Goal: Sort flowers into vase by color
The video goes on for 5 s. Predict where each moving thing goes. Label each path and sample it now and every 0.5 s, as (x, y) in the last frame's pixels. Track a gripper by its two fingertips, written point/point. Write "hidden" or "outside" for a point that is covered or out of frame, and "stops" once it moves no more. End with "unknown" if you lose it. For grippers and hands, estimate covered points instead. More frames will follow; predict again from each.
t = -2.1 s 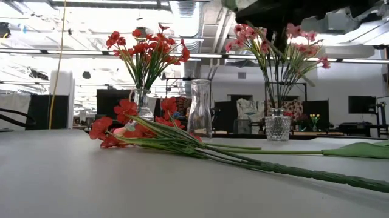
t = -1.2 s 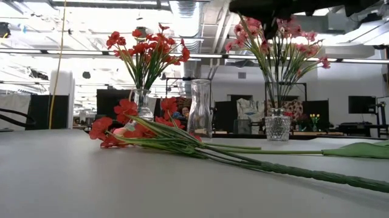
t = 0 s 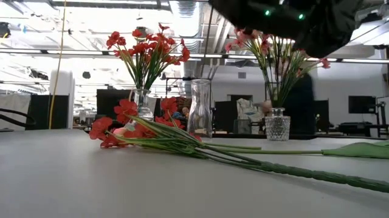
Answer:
pink tulip: (211, 9) (207, 24) (206, 35) (208, 49) (213, 63) stops
robot's left gripper: outside outside outside outside outside (162, 6)/(166, 0) (161, 7)/(164, 1) (158, 9)/(160, 1) stops
robot's right gripper: (212, 1)/(212, 2) (206, 18)/(207, 19) (202, 29)/(203, 30) (202, 42)/(209, 47) (208, 52)/(216, 58) (219, 48)/(226, 54) (237, 28)/(240, 37) (256, 0)/(253, 17) (261, 14)/(258, 39) (237, 60)/(239, 84) (196, 114)/(209, 124)

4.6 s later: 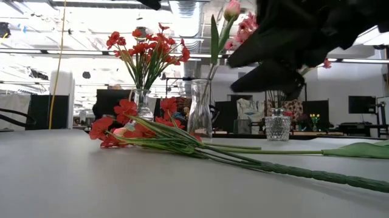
red flower bunch: (204, 145) (204, 145) (205, 144) (208, 142) (196, 122) (185, 31) hidden hidden hidden hidden hidden
pink tulip: (173, 140) (173, 140) (173, 140) (173, 140) (170, 141) (162, 143) stops
robot's left gripper: (158, 9)/(161, 1) (157, 9)/(161, 1) (157, 9)/(161, 1) (156, 7)/outside outside outside outside outside outside outside outside
robot's right gripper: (229, 65)/(233, 89) (191, 121)/(206, 128) (198, 148)/(216, 149) (206, 152)/(213, 153) (202, 136)/(204, 137) (196, 29)/(198, 31) outside outside outside outside outside

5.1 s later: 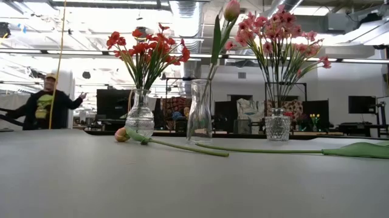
red flower bunch: hidden hidden hidden (157, 5) (149, 8) (144, 13) (141, 23) (142, 35) (145, 44) (145, 47) (145, 47)
red flower bunch: (146, 64) (146, 64) (146, 64) (146, 64) (146, 64) (146, 64) (150, 63) (155, 61) stops
robot's left gripper: outside outside outside outside (149, 23)/(149, 23) (147, 34)/(147, 34) (141, 54)/(141, 54) (141, 63)/(141, 63) (139, 66)/(146, 66) (124, 62)/(131, 58) (108, 59)/(113, 53)

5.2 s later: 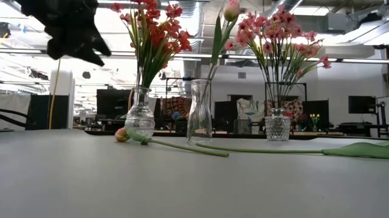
pink tulip: (162, 143) (162, 143) (162, 143) (161, 143) (158, 143) (151, 141) (150, 132) (143, 77) (185, 12) (216, 3) hidden
robot's left gripper: (104, 64)/(110, 56) (96, 89)/(103, 84) (106, 87)/(113, 81) (108, 86)/(114, 79) (108, 86)/(114, 79) (108, 86)/(114, 79) (106, 69)/(111, 56) (90, 26)/(89, 0) (103, 16)/outside outside outside
robot's right gripper: outside (175, 56)/(185, 67) (155, 125)/(167, 126) (158, 136)/(167, 136) (162, 142)/(167, 142) (166, 143)/(167, 143) (165, 131)/(165, 131) (160, 79)/(160, 79) (169, 0)/(169, 1) outside outside

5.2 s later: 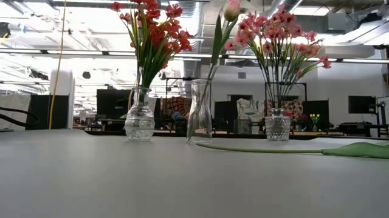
pink tulip: hidden hidden hidden (236, 1) (187, 6) (198, 6) (206, 8) (200, 19) (197, 37) (197, 47) (196, 56)
robot's left gripper: outside outside outside outside outside outside outside outside outside (199, 23)/(199, 23) (203, 33)/(205, 32)

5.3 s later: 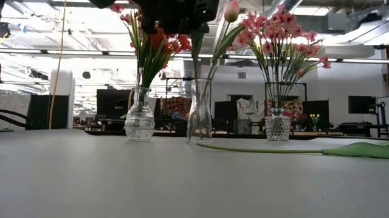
pink tulip: (322, 151) (322, 151) (322, 151) (322, 151) (323, 151) (323, 151) (314, 147) (285, 126) (234, 74) (207, 33) (201, 25)
robot's left gripper: (199, 32)/(207, 31) (189, 11)/(200, 11) outside (193, 7)/(203, 2) (196, 13)/(205, 7) (195, 15)/(205, 10) (196, 13)/(205, 7) outside outside (197, 26)/outside (198, 27)/(207, 5)
robot's right gripper: outside outside (324, 36)/(314, 44) (360, 117)/(346, 111) (351, 151)/(336, 145) (349, 156)/(337, 154) (344, 154)/(343, 154) (311, 136)/(310, 136) (245, 88)/(245, 88) (210, 33)/(209, 32) (202, 24)/(202, 23)

